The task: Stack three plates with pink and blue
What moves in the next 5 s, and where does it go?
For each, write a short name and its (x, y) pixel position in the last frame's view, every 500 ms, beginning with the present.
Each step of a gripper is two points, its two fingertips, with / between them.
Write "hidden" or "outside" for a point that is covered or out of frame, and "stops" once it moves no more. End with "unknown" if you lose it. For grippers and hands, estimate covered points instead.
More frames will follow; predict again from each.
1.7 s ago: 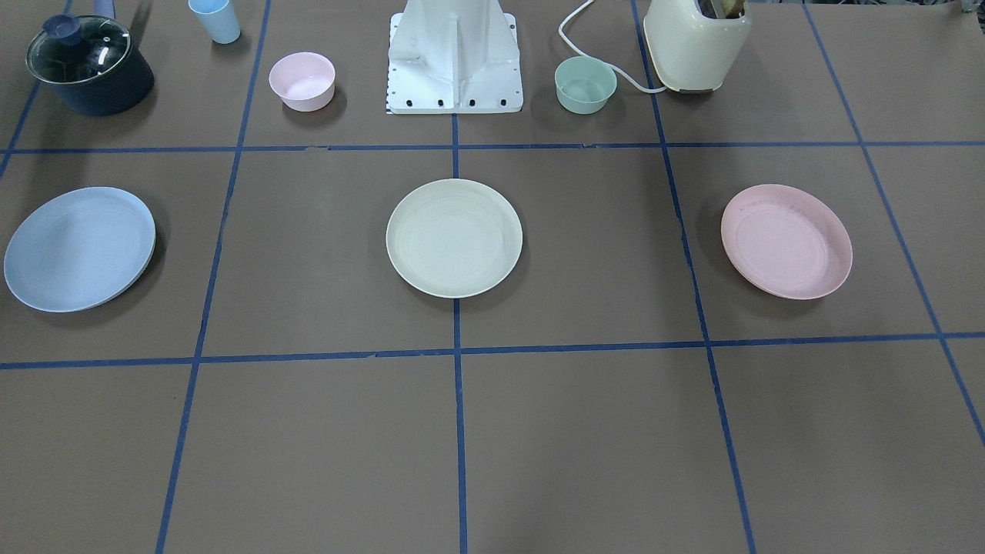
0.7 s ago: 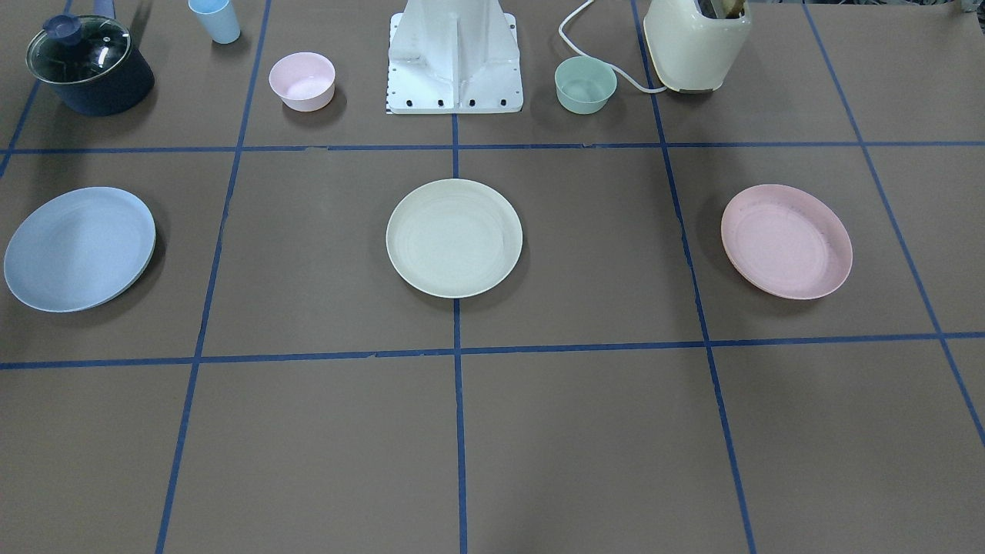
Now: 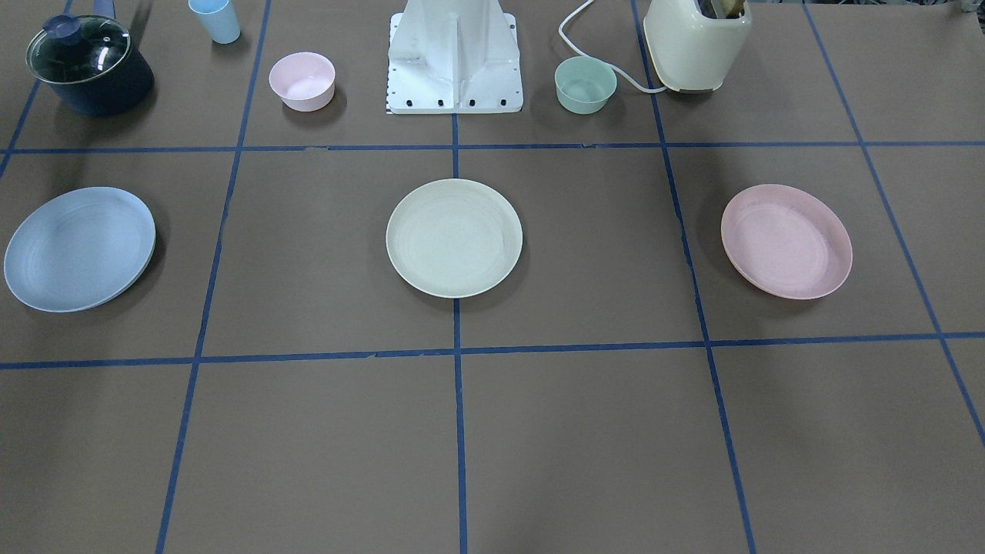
pink plate: (786, 242) (786, 242) (786, 242) (786, 241) (784, 240) (772, 233) (746, 217) (710, 205) (617, 217) (524, 229) (457, 237)
robot's left gripper: outside outside/(974, 227) (932, 257)/(880, 238) (885, 260)/(839, 243) (855, 259)/(837, 252) (845, 255)/(842, 254) (822, 242)/(820, 241) (760, 221)/(757, 220) (596, 223)/(594, 222) (534, 233)/(532, 233) (532, 241)/(519, 237)
robot's right gripper: outside (20, 210)/outside stops

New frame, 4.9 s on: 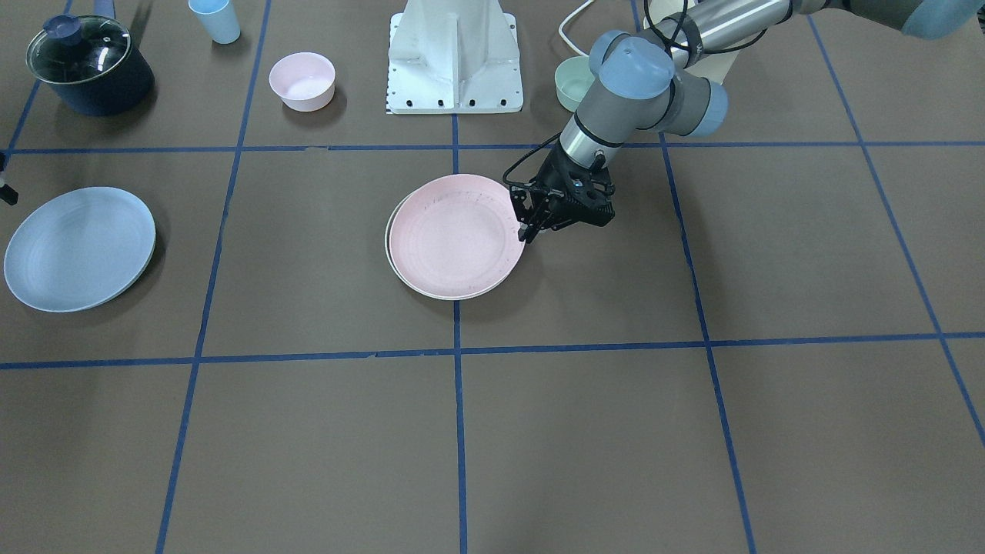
blue plate: (80, 249) (80, 249) (80, 249) (80, 249) (80, 249) (91, 245) (102, 241) (149, 240) (245, 242) (340, 244) (420, 239)
robot's left gripper: (529, 239)/(523, 238) (574, 250)/(536, 234) (791, 264)/(737, 231) (957, 242)/(894, 207) (970, 237)/(906, 202) (971, 237)/(907, 203) (971, 238)/(908, 203) outside/(941, 209) outside outside outside
robot's right gripper: (20, 205)/outside (17, 208)/outside outside (14, 232)/outside (36, 242)/outside (36, 247)/(6, 254) (30, 254)/(26, 255) (66, 284)/(63, 285) (161, 283)/(158, 284) (311, 258)/(309, 258) (368, 247)/(365, 247)

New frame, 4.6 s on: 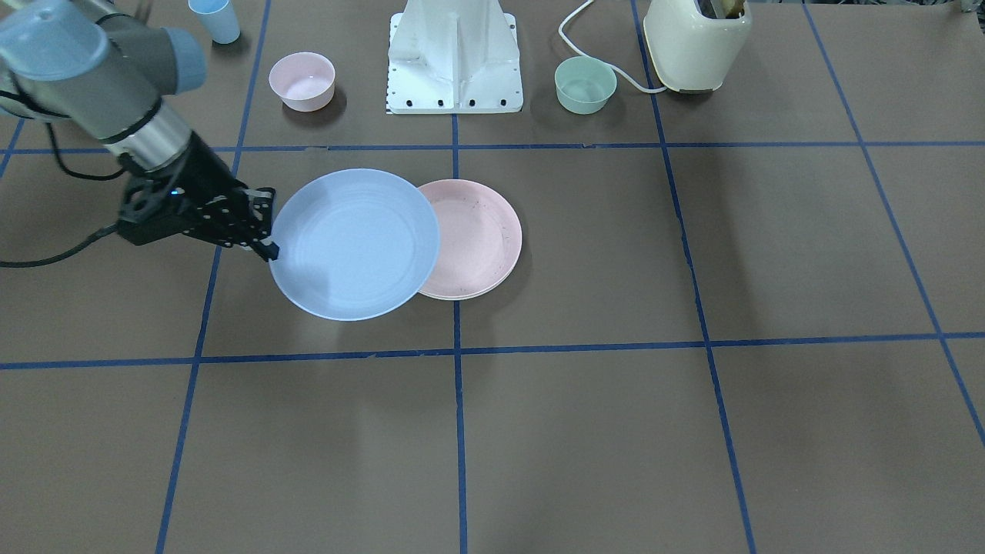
blue plate: (354, 245) (431, 238) (447, 236) stops
robot's right gripper: (324, 256)/(321, 257) (372, 246)/(370, 246) (387, 241)/(383, 241) (396, 243)/(357, 247) (289, 282)/(224, 290) (77, 304)/outside outside outside outside outside outside

